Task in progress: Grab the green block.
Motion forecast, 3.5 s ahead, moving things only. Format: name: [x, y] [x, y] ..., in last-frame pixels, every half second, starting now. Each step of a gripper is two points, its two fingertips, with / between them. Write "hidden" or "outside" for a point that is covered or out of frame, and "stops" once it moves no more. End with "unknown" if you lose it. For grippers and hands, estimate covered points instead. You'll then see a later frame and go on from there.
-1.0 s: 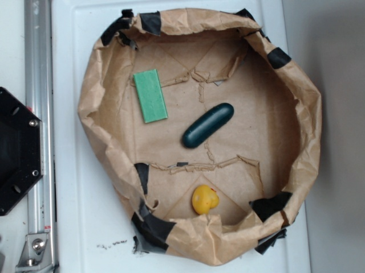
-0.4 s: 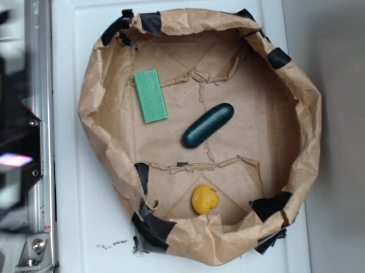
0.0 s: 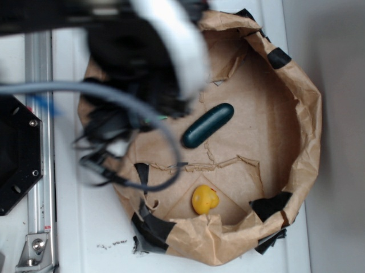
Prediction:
green block: [151, 96] [151, 96] [151, 96] [151, 96] [151, 96] hidden hidden [188, 83]
black robot gripper: [128, 80]/[168, 113] [132, 80]/[170, 111] [136, 80]/[172, 109] [137, 84]/[169, 110] [140, 92]/[163, 101] [150, 82]/[171, 95] [170, 74]/[184, 98] [191, 65]/[197, 100]

